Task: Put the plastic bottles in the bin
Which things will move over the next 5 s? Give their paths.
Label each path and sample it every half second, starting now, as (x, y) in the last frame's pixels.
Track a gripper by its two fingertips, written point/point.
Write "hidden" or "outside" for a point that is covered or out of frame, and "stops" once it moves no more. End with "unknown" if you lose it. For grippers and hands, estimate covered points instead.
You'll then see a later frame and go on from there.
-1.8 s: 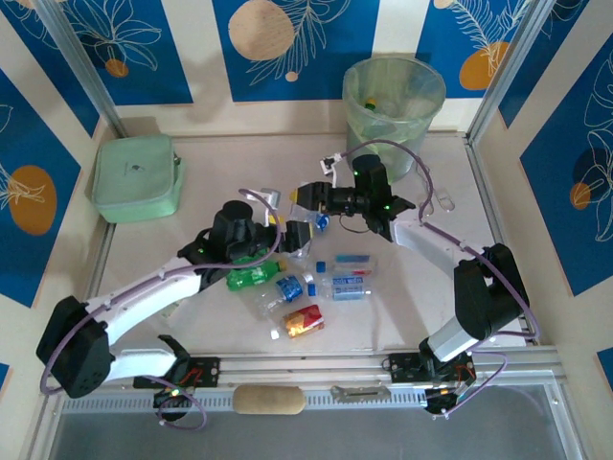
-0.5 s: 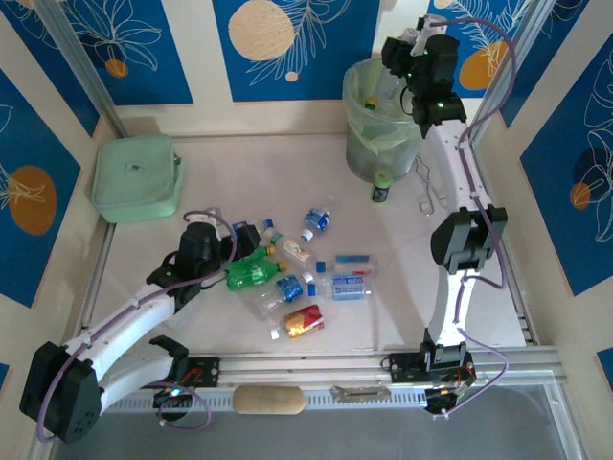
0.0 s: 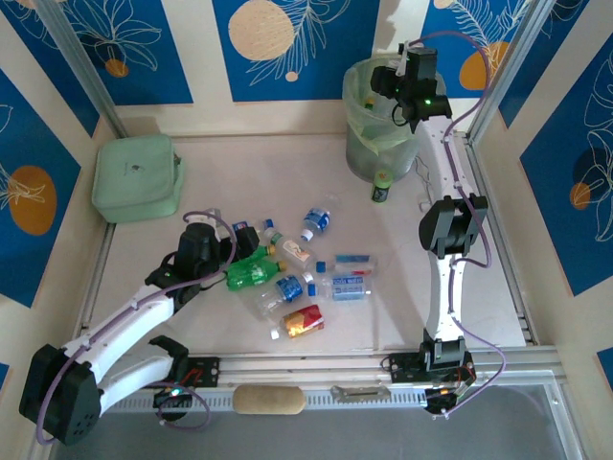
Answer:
clear plastic bottle: (387, 93) (382, 117) stops
square clear bottle with green-white label: hidden hidden (181, 300) (181, 300) (181, 300) (181, 300) (183, 301) (195, 302) (205, 300) (214, 279) (223, 255)
robot's left gripper: (223, 241)/(251, 232) (222, 244)/(251, 235) (209, 242)/(236, 230) (190, 243)/(222, 231) (181, 243)/(215, 230) (165, 265)/(196, 246) (170, 293)/(197, 270) (180, 304)/(205, 279) (185, 312)/(215, 293) (193, 305)/(213, 292) (193, 279)/(210, 270)
robot's right gripper: (380, 75)/(399, 78) (381, 60)/(411, 66) (354, 67)/(390, 68) (348, 146)/(381, 147) (349, 168)/(380, 171) (334, 181)/(365, 184) (335, 181)/(365, 184) (333, 181)/(363, 185) (328, 184)/(359, 188) (331, 186)/(361, 190) (327, 189)/(356, 193)

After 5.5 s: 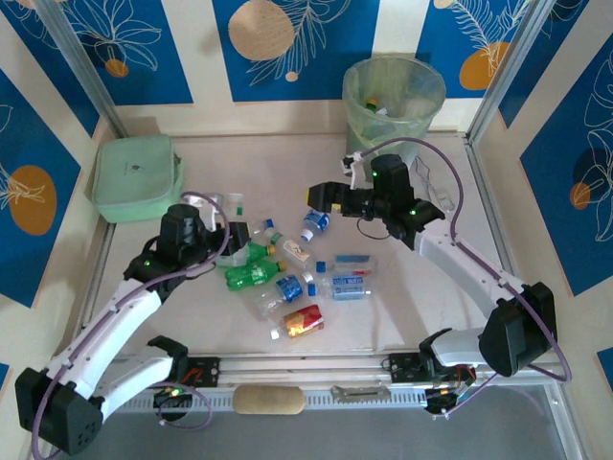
square clear bottle with green-white label: (232, 230) (250, 230) (267, 231) (290, 220) (331, 167) (372, 111) (394, 83) (389, 100) (385, 117) stops
robot's left gripper: (230, 227)/(246, 227) (265, 223)/(279, 229) (279, 226)/(292, 233) (279, 222)/(298, 232) (248, 214)/(278, 221) (217, 232)/(245, 224) (224, 234)/(251, 226) (226, 235)/(253, 228) (229, 238)/(254, 232) (240, 250)/(265, 248) (236, 252)/(261, 247)
robot's right gripper: (306, 196)/(326, 198) (280, 201)/(295, 200) (275, 204)/(287, 203) (279, 201)/(287, 201) (319, 170)/(328, 172) (391, 67)/(403, 69) (410, 48)/(423, 52) (400, 71)/(414, 75) (388, 64)/(415, 72) (355, 126)/(387, 127) (308, 262)/(334, 249)

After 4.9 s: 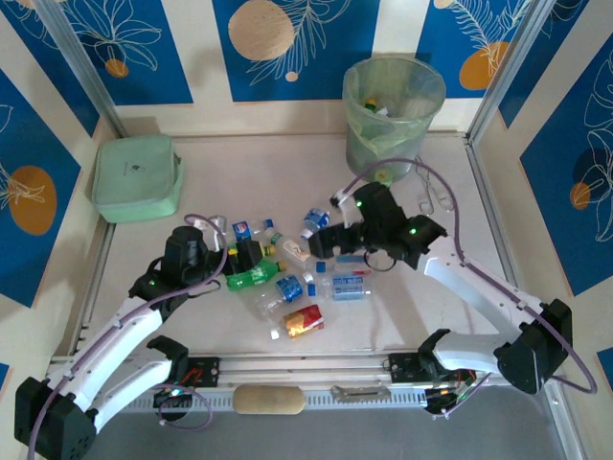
bottle with red and gold label: (300, 322) (300, 322) (300, 322) (299, 324) (298, 324) (298, 323) (299, 321) (326, 250) (354, 180) (381, 109) (385, 98)
robot's left gripper: (237, 252)/(261, 248) (238, 254)/(264, 247) (235, 247)/(261, 239) (230, 246)/(256, 237) (229, 247)/(256, 238) (228, 246)/(255, 238) (227, 246)/(254, 237) (229, 244)/(255, 235) (232, 238)/(258, 228) (230, 234)/(258, 227) (227, 241)/(255, 234)
robot's right gripper: (313, 242)/(341, 232) (301, 319)/(323, 293) (296, 330)/(312, 299) (294, 336)/(307, 303) (296, 335)/(309, 303) (297, 333)/(307, 305) (298, 327)/(305, 308) (295, 292)/(305, 275) (328, 200)/(346, 195) (369, 108)/(386, 112) (379, 76)/(396, 82)

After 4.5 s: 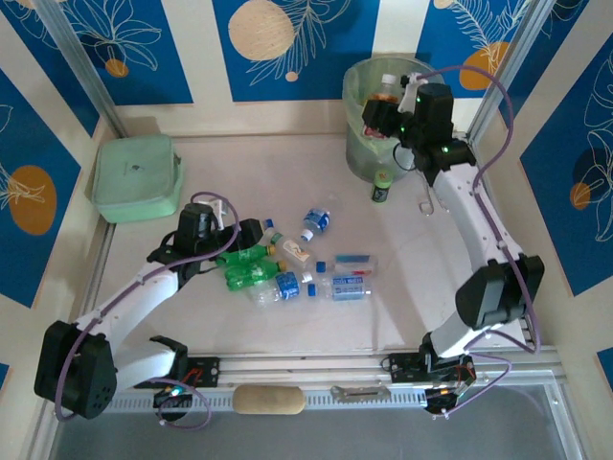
bottle with red and gold label: (381, 109) (385, 98) (388, 91) hidden hidden (374, 123) stops
blue-label bottle with white cap: (319, 218) (319, 218) (319, 218) (319, 218) (319, 218) (319, 218) (319, 216) (317, 213) (315, 211) (316, 204) (317, 176)
robot's left gripper: (230, 234)/(258, 227) (227, 241)/(255, 234) (227, 242)/(254, 235) (229, 239)/(257, 232) (239, 232)/(264, 224) (235, 230)/(261, 221) (216, 235)/(243, 224) (205, 241)/(232, 229) (200, 242)/(227, 230) (210, 241)/(235, 228) (226, 234)/(247, 221)
robot's right gripper: (369, 107)/(387, 111) (379, 77)/(397, 82) (379, 89)/(400, 97) (376, 73)/(404, 81) (309, 164)/(338, 156) (319, 210)/(348, 218) (312, 215)/(338, 228) (306, 210)/(330, 224) (308, 208)/(322, 217) (310, 199)/(326, 205) (307, 189)/(324, 192)

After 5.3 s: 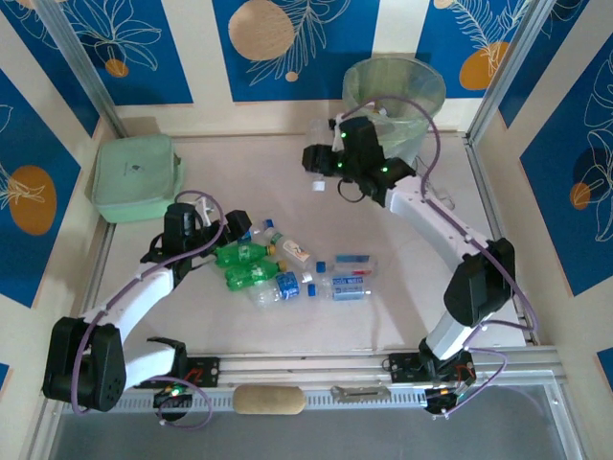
blue-label bottle with white cap: (320, 153) (391, 75) (397, 75) (392, 101) (395, 119) hidden hidden (395, 119) stops
robot's left gripper: (227, 231)/(248, 219) (232, 234)/(254, 224) (238, 237)/(261, 229) (238, 240)/(262, 232) (237, 241)/(262, 234) (237, 245)/(264, 244) (256, 269)/(283, 278) (267, 278)/(293, 295) (265, 285)/(289, 304) (267, 288)/(286, 304) (272, 289)/(285, 300)
robot's right gripper: (309, 156)/(327, 157) (378, 74)/(396, 78) (388, 74)/(405, 80) (382, 81)/(404, 91) (376, 65)/(405, 75) (335, 149)/(367, 151) (346, 218)/(374, 227) (350, 213)/(377, 226) (348, 212)/(375, 225) (349, 212)/(375, 226) (354, 211)/(380, 226)

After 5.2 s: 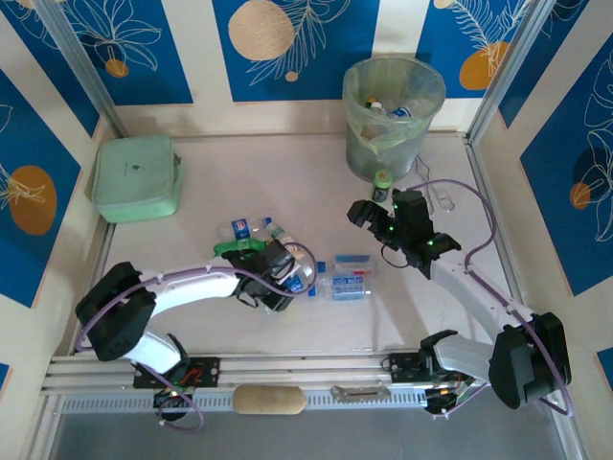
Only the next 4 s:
blue-label bottle with white cap: (286, 290) (290, 263) (303, 234) (312, 226) (320, 227) (346, 192) (373, 141) (384, 98) (391, 73)
robot's left gripper: (271, 288)/(285, 299) (275, 268)/(288, 277) (296, 232)/(311, 237) (314, 228)/(327, 234) (311, 227)/(330, 236) (279, 222)/(307, 229) (250, 231)/(279, 228) (241, 238)/(270, 235) (234, 241)/(263, 236)
robot's right gripper: (355, 211)/(380, 227) (337, 207)/(359, 219) (317, 212)/(339, 218) (311, 214)/(330, 219) (311, 214)/(325, 216) (340, 195)/(355, 200) (364, 107)/(380, 112) (383, 40)/(402, 47) (378, 79)/(396, 88)

